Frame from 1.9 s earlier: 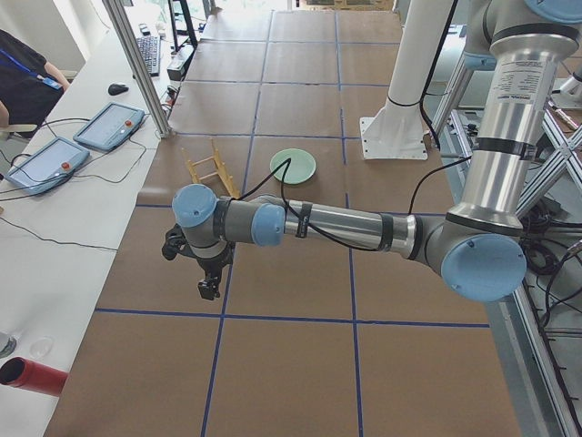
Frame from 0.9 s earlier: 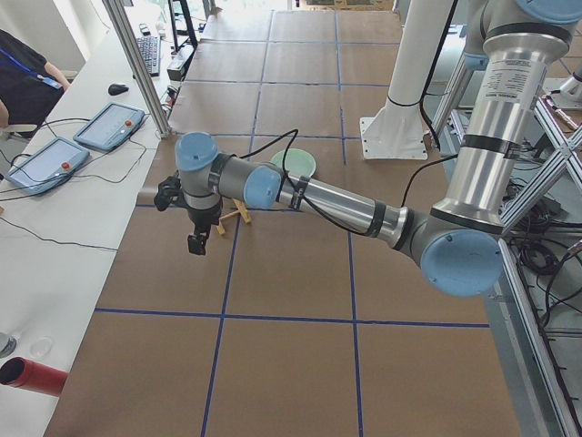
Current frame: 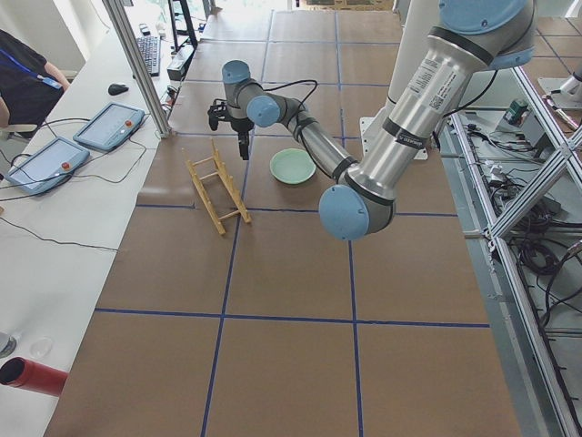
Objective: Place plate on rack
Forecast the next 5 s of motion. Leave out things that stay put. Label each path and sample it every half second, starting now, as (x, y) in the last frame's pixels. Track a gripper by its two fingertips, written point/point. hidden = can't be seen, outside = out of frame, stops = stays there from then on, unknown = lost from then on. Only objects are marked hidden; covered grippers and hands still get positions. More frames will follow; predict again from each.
light green plate: (293, 166) (293, 166) (293, 166) (293, 166) (293, 166) (293, 166) (293, 166) (291, 164) (285, 159) (261, 127) (235, 115)
robot's left gripper: (245, 161)/(245, 142) (264, 144)/(258, 130) (280, 156)/(274, 146) (283, 157)/(277, 148) (279, 157)/(274, 147) (277, 156)/(274, 147) (280, 158)/(278, 152) (283, 158)/(282, 156) (280, 146)/(280, 146) (258, 110)/(258, 110) (231, 73)/(231, 72)

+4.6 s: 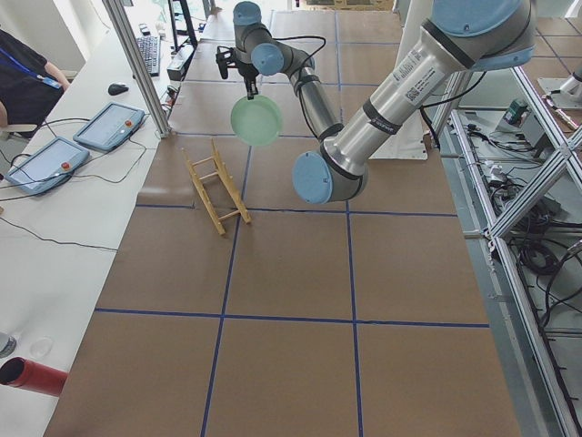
light green plate: (256, 120) (230, 114) (203, 107) (181, 106) (174, 116) (176, 124) (183, 131) (190, 137) (193, 142) (195, 147) (198, 152)
robot's left gripper: (252, 103)/(252, 102) (227, 70)/(227, 69) (201, 69)/(201, 68) (180, 78)/(180, 77) (171, 86)/(170, 85) (179, 99)/(179, 98) (186, 106)/(186, 105) (189, 113)/(189, 112) (194, 119)/(193, 119) (200, 125)/(200, 124) (197, 130)/(197, 127)

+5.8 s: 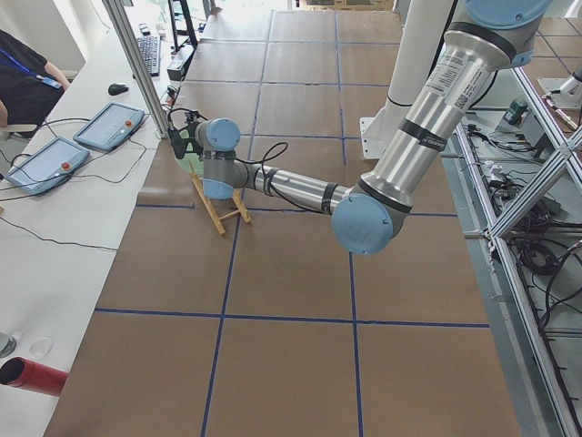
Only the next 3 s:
robot's left gripper: (196, 151)/(188, 124) (201, 198)/(203, 172) (198, 264)/(208, 237) (218, 319)/(228, 287) (222, 323)/(234, 290) (218, 318)/(231, 286) (213, 320)/(226, 287)

